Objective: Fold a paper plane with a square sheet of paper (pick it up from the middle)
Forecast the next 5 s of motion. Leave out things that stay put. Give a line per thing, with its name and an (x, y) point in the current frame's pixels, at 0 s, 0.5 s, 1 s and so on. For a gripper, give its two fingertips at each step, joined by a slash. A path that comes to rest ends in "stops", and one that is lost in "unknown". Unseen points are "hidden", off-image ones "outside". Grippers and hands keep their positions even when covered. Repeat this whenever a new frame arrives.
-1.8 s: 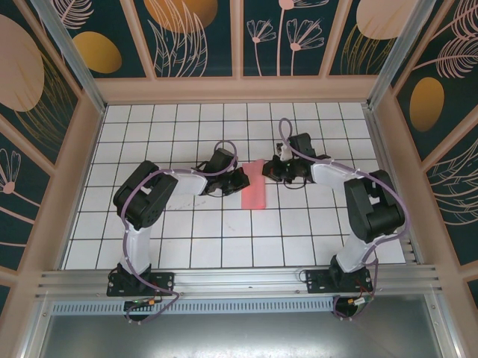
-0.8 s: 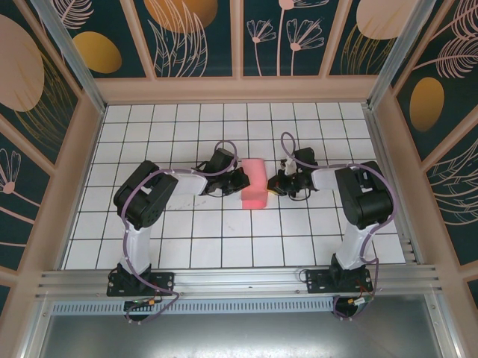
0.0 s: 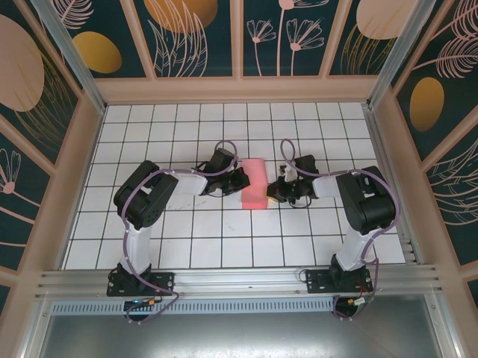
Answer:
robot's right gripper: (265, 194)/(265, 195) (263, 195)/(264, 195) (262, 200)/(263, 200) (262, 203)/(262, 204) (263, 206)/(263, 206) (262, 207)/(262, 207) (262, 208)/(262, 208) (264, 171)/(265, 171) (263, 177)/(263, 177) (265, 179)/(265, 179) (263, 167)/(264, 167)

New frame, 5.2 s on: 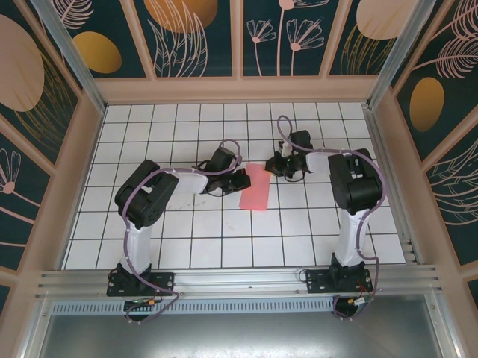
pink folded paper: (256, 186) (256, 187) (256, 187) (256, 187) (255, 187) (253, 189) (252, 191) stops
robot's left gripper: (250, 185)/(250, 185) (250, 185)/(250, 185) (250, 185)/(250, 185) (250, 185)/(250, 185) (247, 187)/(248, 187) (233, 168)/(235, 167) (247, 185)/(247, 185) (245, 189)/(245, 188) stops
robot's right gripper: (265, 169)/(265, 169) (265, 161)/(266, 161) (266, 165)/(266, 165) (263, 161)/(264, 162) (262, 182)/(263, 182) (258, 188)/(258, 188) (257, 188)/(258, 188) (259, 175)/(260, 175) (260, 185)/(261, 185) (261, 176)/(261, 176) (262, 176)/(263, 177)

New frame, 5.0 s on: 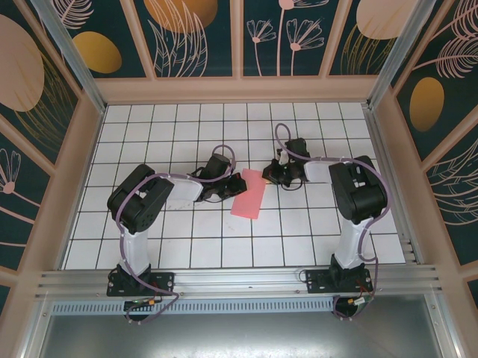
robot's left gripper: (245, 189)/(245, 189) (245, 189)/(245, 189) (245, 189)/(245, 189) (245, 189)/(245, 189) (245, 189)/(245, 189) (245, 189)/(245, 189) (237, 189)/(241, 187) (229, 186)/(237, 182) (230, 191)/(238, 186) stops
robot's right gripper: (262, 177)/(263, 177) (264, 174)/(265, 174) (265, 166)/(265, 166) (257, 199)/(258, 199) (256, 200)/(256, 200) (252, 218)/(252, 218) (269, 202)/(271, 203) (257, 187)/(264, 191) (255, 190)/(261, 194) stops

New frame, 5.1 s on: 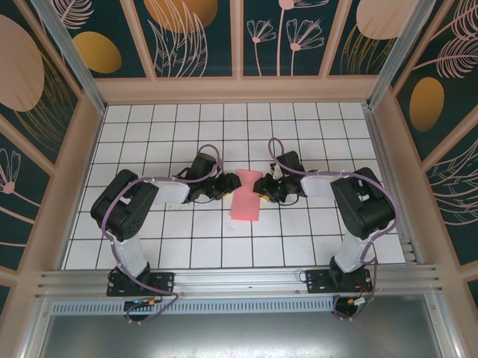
robot's left gripper: (232, 190)/(241, 185) (234, 190)/(243, 185) (236, 190)/(244, 185) (228, 196)/(237, 190) (232, 204)/(240, 198) (236, 202)/(243, 198) (241, 196)/(244, 193) (245, 190)/(245, 190) (244, 191)/(245, 191) (244, 192)/(245, 191) (235, 193)/(241, 189)
robot's right gripper: (254, 191)/(260, 195) (254, 191)/(260, 195) (254, 191)/(260, 195) (254, 191)/(260, 195) (255, 191)/(260, 195) (254, 191)/(260, 195) (257, 186)/(264, 190) (242, 204)/(253, 200) (235, 210)/(248, 202) (238, 206)/(244, 202) (247, 201)/(247, 200)

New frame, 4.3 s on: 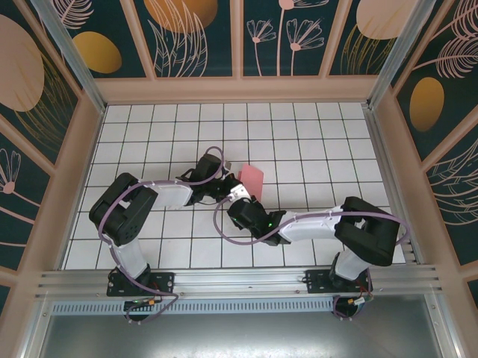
pink folded paper: (248, 194) (247, 194) (246, 195) (246, 196) (246, 195) (246, 195) (246, 194) (246, 194) (245, 193) (243, 176) (240, 172)
robot's left gripper: (244, 191)/(245, 191) (243, 193)/(245, 192) (223, 188)/(230, 183) (230, 199)/(232, 197) (240, 202)/(241, 201) (242, 198)/(244, 197) (244, 196)/(245, 195) (243, 197)/(245, 196) (236, 193)/(237, 191) (223, 192)/(224, 191) (205, 183)/(208, 181)
robot's right gripper: (234, 208)/(246, 200) (242, 202)/(243, 202) (249, 202)/(250, 202) (246, 201)/(247, 201) (246, 201)/(247, 201) (242, 208)/(249, 204) (245, 212)/(252, 206) (251, 209)/(252, 208) (251, 202)/(251, 202) (245, 190)/(245, 190) (245, 175)/(245, 175)

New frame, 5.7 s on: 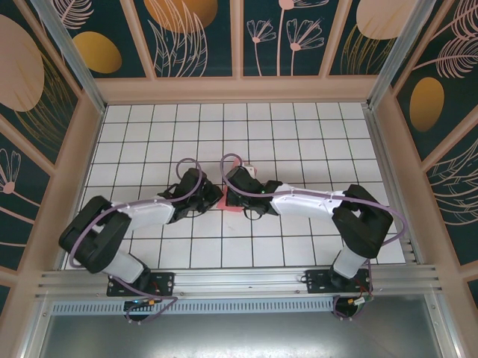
robot's left gripper: (220, 195)/(221, 194) (229, 197)/(230, 196) (229, 197)/(230, 197) (229, 197)/(230, 197) (229, 197)/(230, 197) (230, 197)/(230, 196) (230, 197)/(230, 196) (230, 196)/(230, 196) (229, 196)/(230, 196) (224, 190)/(231, 185) (229, 195)/(236, 188)
robot's right gripper: (234, 194)/(234, 194) (235, 197)/(237, 197) (235, 197)/(239, 198) (234, 197)/(239, 198) (236, 196)/(238, 196) (245, 195)/(246, 195) (248, 197)/(248, 197) (244, 194)/(244, 194) stops

